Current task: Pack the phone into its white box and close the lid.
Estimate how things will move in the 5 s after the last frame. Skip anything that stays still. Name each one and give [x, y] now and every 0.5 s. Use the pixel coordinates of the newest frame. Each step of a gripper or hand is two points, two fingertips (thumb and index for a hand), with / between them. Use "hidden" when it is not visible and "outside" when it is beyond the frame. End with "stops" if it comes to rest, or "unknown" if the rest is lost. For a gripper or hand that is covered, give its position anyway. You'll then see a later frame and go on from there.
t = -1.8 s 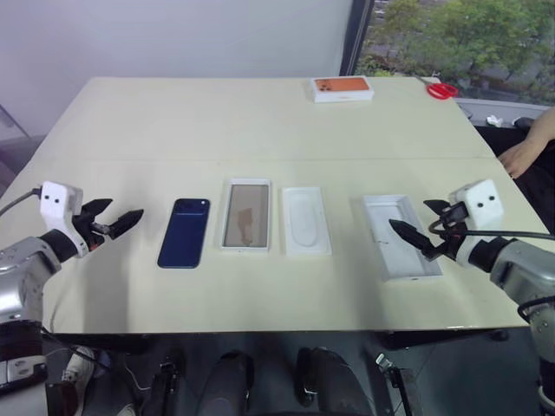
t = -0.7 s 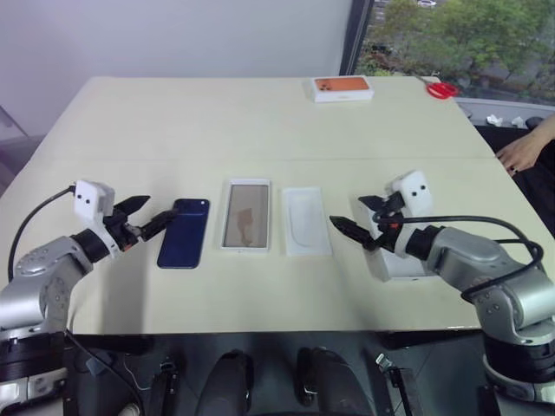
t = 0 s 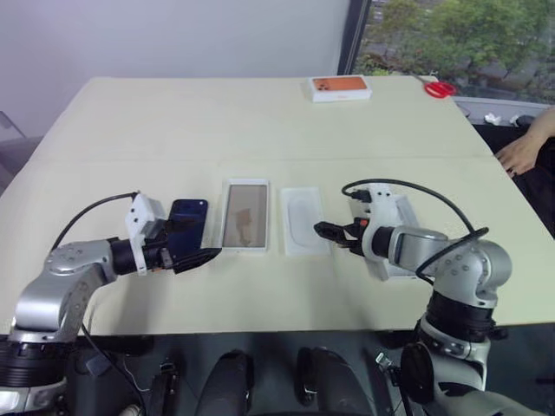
white insert tray: [306, 220] [297, 220] [286, 213] [275, 205] [276, 206] [270, 201] [273, 206] [299, 213] [282, 199] [237, 218] [242, 216]
white box base: [246, 216] [239, 216] [239, 216] [239, 216] [239, 216] [237, 216] stops
left gripper: [199, 220]/[222, 250] [201, 226]/[219, 254] [190, 219]/[212, 244] [179, 212]/[205, 235] [174, 215]/[199, 237] [173, 218]/[199, 240] [178, 217]/[203, 239] [177, 220]/[201, 242] [179, 222]/[203, 242] [183, 221]/[206, 241] [180, 224]/[208, 244]
right gripper: [314, 226]/[330, 228] [316, 231]/[321, 234] [305, 219]/[310, 223] [295, 207]/[299, 211] [294, 211]/[298, 214] [289, 208]/[293, 211] [294, 210]/[297, 214] [318, 218]/[321, 222] [302, 207]/[306, 210] [258, 222]/[262, 225] [262, 218]/[265, 223]
human hand: [494, 156]/[499, 172] [492, 158]/[497, 173] [490, 156]/[496, 171] [489, 154]/[495, 169] [488, 150]/[495, 164] [490, 150]/[496, 163] [490, 152]/[497, 166] [491, 154]/[497, 168] [491, 154]/[497, 168] [487, 151]/[493, 166] [484, 149]/[492, 164]

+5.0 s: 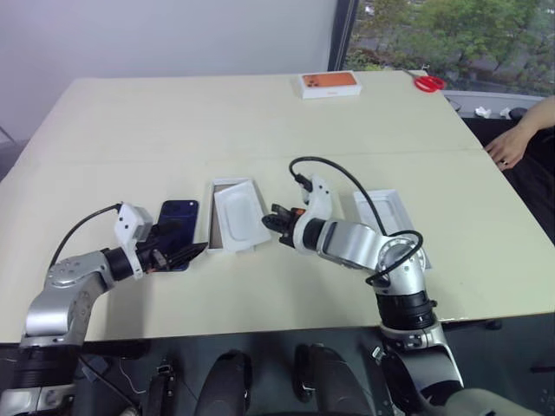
white insert tray: [242, 216] [241, 216] [240, 217] [237, 216] [234, 214] [232, 212] [232, 212] [232, 212] [232, 212] [232, 206] [228, 202]
white box base: [232, 216] [232, 216] [232, 216] [232, 216] [232, 216] [232, 216] [232, 216] [232, 216] [232, 216] [232, 209] [228, 204]
left gripper: [180, 224]/[208, 244] [198, 216]/[214, 229] [215, 209]/[219, 214] [240, 218]/[242, 224] [240, 216]/[243, 221] [196, 197]/[211, 209] [159, 203]/[183, 208] [147, 229]/[167, 225] [146, 243]/[163, 237] [152, 248]/[168, 241] [162, 249]/[178, 243]
right gripper: [262, 218]/[265, 223] [278, 216]/[281, 219] [294, 214]/[297, 216] [301, 212]/[304, 214] [304, 211]/[306, 213] [304, 210]/[307, 212] [295, 217]/[298, 218] [256, 236]/[259, 237] [227, 264]/[230, 264] [214, 250]/[217, 250] [195, 244]/[198, 244]
human hand: [484, 149]/[492, 164] [487, 151]/[495, 166] [491, 153]/[498, 168] [489, 152]/[496, 166] [488, 151]/[496, 166] [490, 155]/[498, 170] stops

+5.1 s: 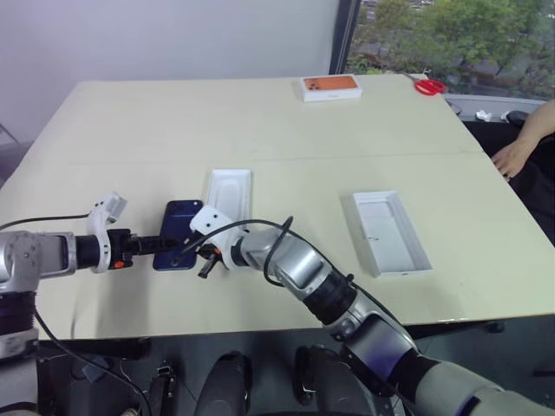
dark blue phone: [179, 235] [179, 229] [179, 229] [175, 228] [161, 222] [213, 179] [217, 192] [223, 195] [224, 199] stops
left gripper: [165, 249]/[180, 243] [176, 250]/[187, 244] [175, 250]/[185, 245] [169, 245]/[176, 240] [156, 241]/[160, 236] [208, 198]/[212, 194] [212, 206]/[216, 203] [213, 211]/[220, 206] [208, 212]/[220, 200] [183, 190]/[192, 179] [175, 193]/[178, 189]
right gripper: [191, 244]/[193, 244] [190, 244]/[193, 244] [190, 244]/[193, 244] [193, 242]/[195, 242] [207, 232]/[210, 232] [256, 219]/[258, 219] [273, 215]/[276, 215] [276, 217]/[279, 217] [276, 218]/[279, 218] [273, 218]/[276, 218] [269, 218]/[272, 218]

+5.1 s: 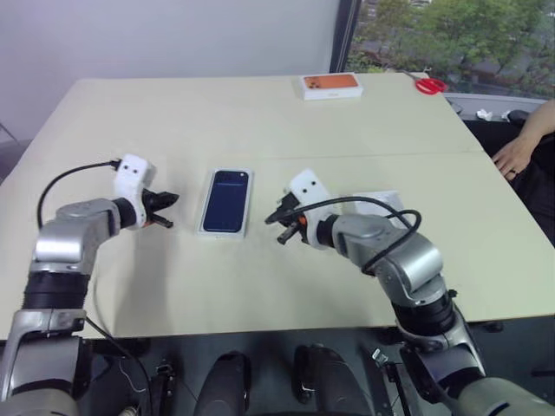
white box base: [226, 204] [230, 205] [264, 210] [304, 228] [320, 238] [327, 243] stops
dark blue phone: [226, 202] [229, 203] [264, 208] [304, 226] [320, 237] [326, 242] stops
white box lid with blue phone picture: [390, 233] [390, 233] [390, 233] [390, 233] [390, 233] [390, 233] [390, 233] [390, 233] [390, 233] [377, 223] [355, 207]
left gripper: [177, 198]/[179, 196] [206, 213]/[206, 210] [243, 224]/[243, 220] [282, 241]/[281, 239] [297, 249]/[296, 247] [302, 252]/[301, 249] [298, 250]/[297, 247] [296, 252]/[296, 249] [273, 244]/[272, 241] [257, 236]/[256, 233] [245, 224]/[244, 222]
right gripper: [269, 218]/[271, 218] [248, 213]/[251, 212] [285, 210]/[287, 209] [328, 226]/[330, 224] [341, 233]/[343, 231] [345, 237]/[348, 236] [344, 242]/[346, 240] [342, 242]/[345, 240] [347, 237]/[360, 225] [342, 227]/[358, 219] [330, 216]/[341, 213]

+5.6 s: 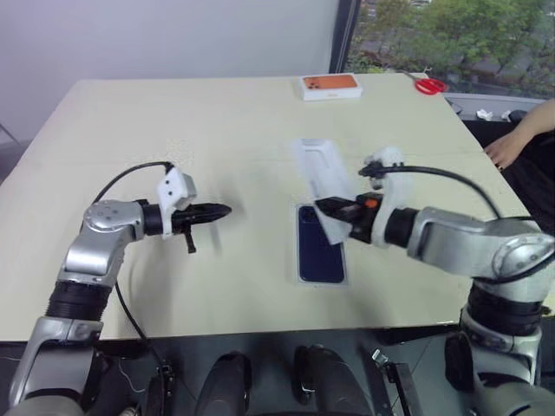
white box lid with blue phone picture: [328, 188] [296, 211] [294, 226] [303, 230] [310, 232] [315, 233] [321, 239] [323, 239] [323, 241] [328, 244] [329, 245]
left gripper: [232, 211]/[231, 208] [251, 209]/[250, 206] [282, 211]/[281, 209] [277, 218]/[276, 216] [259, 224]/[258, 222] [288, 245]/[287, 243] [294, 252]/[293, 249] [296, 253]/[295, 250] [297, 256]/[296, 253] stops
right gripper: [315, 202]/[322, 206] [295, 200]/[308, 212] [308, 189]/[328, 211] [330, 203]/[343, 215] [341, 223]/[344, 222] [341, 230]/[344, 228] [344, 236]/[347, 234] [346, 242]/[349, 241] [347, 240]/[349, 239] [349, 246]/[351, 244] [349, 249]/[352, 248]

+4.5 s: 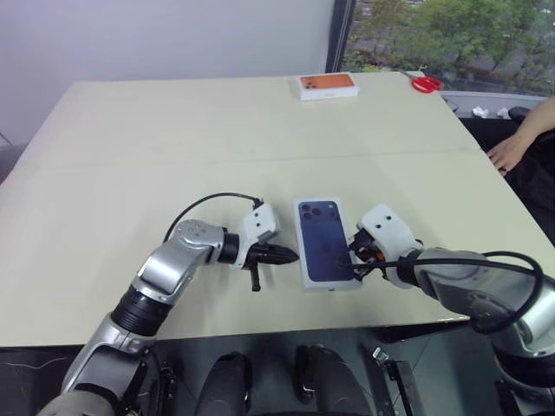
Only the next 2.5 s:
left gripper: [299, 258]/[298, 256] [300, 259]/[299, 257] [298, 257]/[298, 254] [297, 253]/[296, 251] [298, 222]/[297, 219] [302, 207]/[301, 204]
right gripper: [349, 246]/[351, 244] [349, 249]/[352, 248] [348, 249]/[351, 248] [347, 249]/[350, 247] [359, 240]/[362, 238] [353, 251]/[356, 249]

